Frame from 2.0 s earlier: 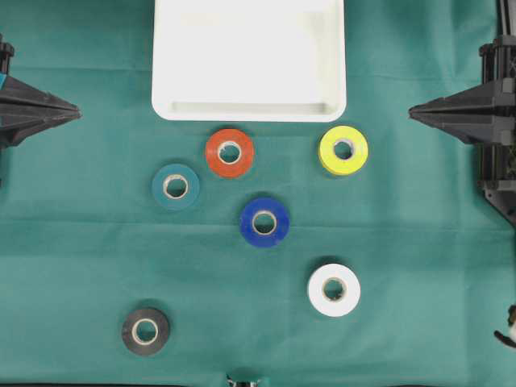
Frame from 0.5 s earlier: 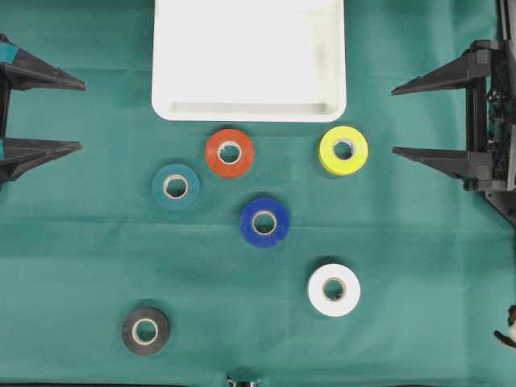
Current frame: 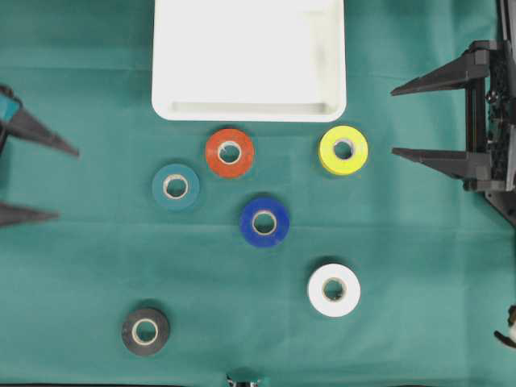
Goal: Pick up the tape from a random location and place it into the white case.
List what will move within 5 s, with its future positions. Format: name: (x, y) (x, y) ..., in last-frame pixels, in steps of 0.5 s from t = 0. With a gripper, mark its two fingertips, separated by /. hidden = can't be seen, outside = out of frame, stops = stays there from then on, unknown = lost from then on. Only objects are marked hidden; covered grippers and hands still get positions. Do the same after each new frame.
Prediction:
robot's left gripper: (82, 151)/(54, 226) (57, 223)/(7, 295) (74, 232)/(26, 305) (157, 283)/(114, 356) (173, 299)/(130, 368) (162, 292)/(121, 357) (162, 284)/(124, 347) (164, 285)/(127, 347) (166, 284)/(132, 339) (171, 289)/(139, 341) (173, 288)/(143, 336)
robot's right gripper: (400, 159)/(396, 87) (399, 159)/(395, 88) (397, 159)/(394, 89) (397, 159)/(393, 89) (394, 161)/(391, 91) (394, 161)/(390, 92) (394, 162)/(390, 93) (394, 162)/(390, 94) (393, 163)/(390, 95) stops

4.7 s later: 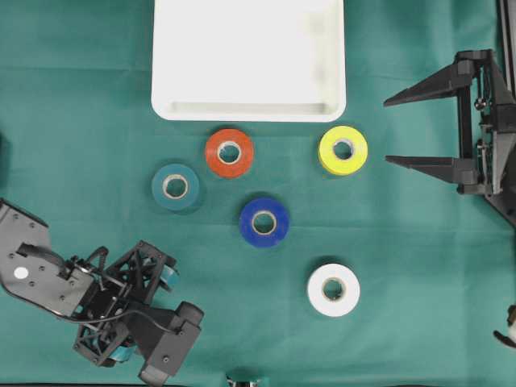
robot's left gripper: (169, 287)/(138, 337) (172, 286)/(142, 333) (173, 287)/(142, 332) (162, 307)/(156, 316) (163, 307)/(157, 316) (160, 312)/(154, 321) (155, 320)/(148, 331) (140, 315)/(132, 327) (132, 315)/(122, 328) stops

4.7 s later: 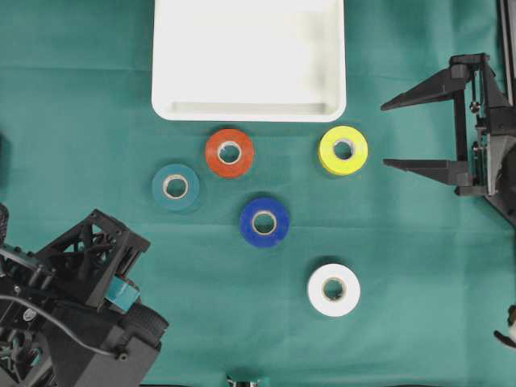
black tape roll: hidden hidden hidden (182, 151) (185, 68) (182, 34) (229, 33) (254, 36) (254, 44) (250, 54) (242, 55)
robot's left gripper: (131, 314)/(122, 327) (132, 313)/(123, 326) (165, 244)/(159, 258) (190, 118)/(189, 132) (184, 29)/(185, 42) (177, 5)/(180, 18) (228, 1)/(231, 14) (254, 8)/(256, 21) (255, 8)/(257, 21) (246, 28)/(247, 39) (241, 34)/(243, 44)

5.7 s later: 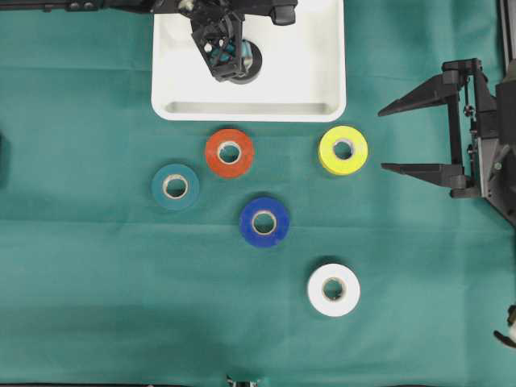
robot's left gripper: (240, 27)/(246, 60) (238, 20)/(246, 67) outside/(239, 43) outside/(235, 16) outside/(232, 21) (230, 50)/(224, 117) (228, 68)/(220, 135) (184, 64)/(178, 133) (130, 65)/(125, 135) (105, 77)/(103, 143) (101, 81)/(99, 146)

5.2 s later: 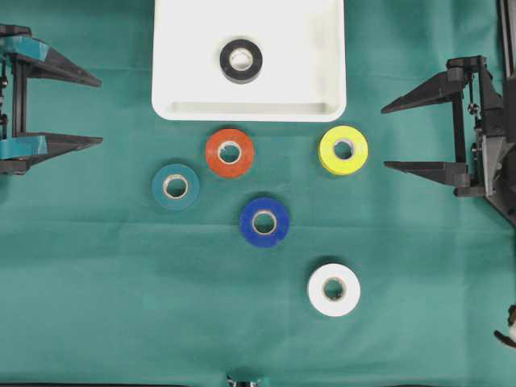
robot's right gripper: (389, 170)/(386, 106) (389, 170)/(386, 106) (388, 163)/(387, 99) (388, 160)/(387, 96) (369, 158)/(369, 94) (357, 158)/(358, 95) (361, 161)/(365, 102) (362, 167)/(367, 109) (369, 169)/(374, 112) (368, 170)/(374, 112) (364, 170)/(370, 113)

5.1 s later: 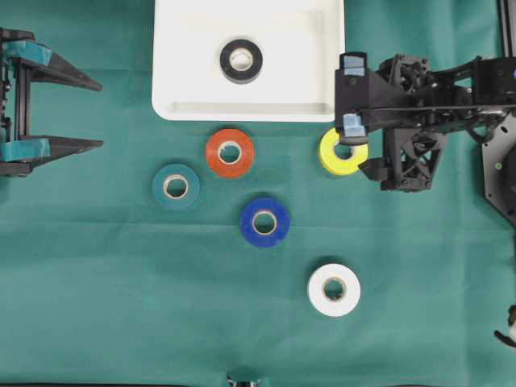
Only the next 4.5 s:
yellow tape roll: (343, 150) (343, 150) (343, 150) (343, 150) (343, 150) (343, 150) (344, 146) (346, 138) (357, 116) (377, 90)
robot's right gripper: (361, 171)/(367, 114) (350, 180)/(358, 128) (338, 190)/(346, 141) (334, 192)/(342, 144) (337, 184)/(342, 153) (338, 177)/(341, 160) (337, 173)/(340, 156) (339, 164)/(342, 145) (351, 146)/(355, 124) (371, 121)/(376, 97)

